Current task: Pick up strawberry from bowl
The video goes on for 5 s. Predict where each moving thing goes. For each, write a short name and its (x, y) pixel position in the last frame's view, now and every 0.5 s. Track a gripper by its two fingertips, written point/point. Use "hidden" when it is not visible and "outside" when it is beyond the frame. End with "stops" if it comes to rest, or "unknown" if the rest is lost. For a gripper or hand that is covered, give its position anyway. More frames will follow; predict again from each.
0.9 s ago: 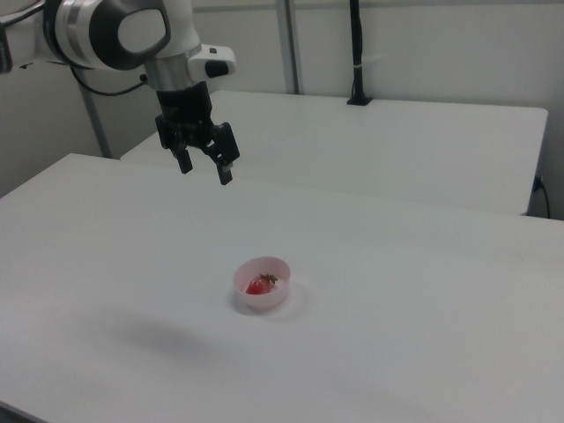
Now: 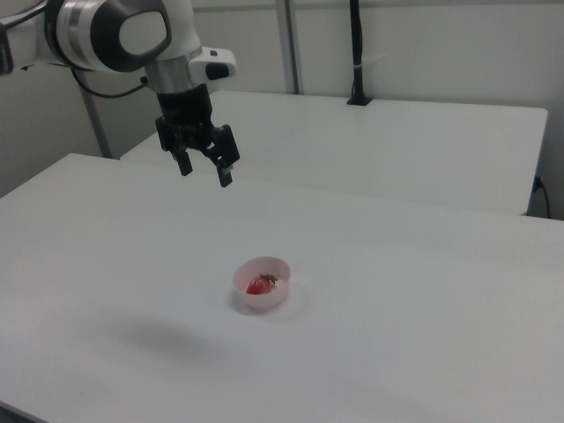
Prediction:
red strawberry: (261, 286) (261, 286) (261, 286) (261, 286) (261, 286) (261, 286) (297, 286) (332, 287) (366, 288) stops
gripper: (227, 183)/(190, 174) (244, 201)/(203, 195) (267, 246)/(231, 237) (274, 270)/(253, 264) (276, 290)/(255, 283) (273, 289)/(259, 285) (301, 263)/(287, 258) (365, 275)/(349, 270) (380, 286)/(364, 282) (385, 247)/(348, 237) (293, 186)/(258, 173)

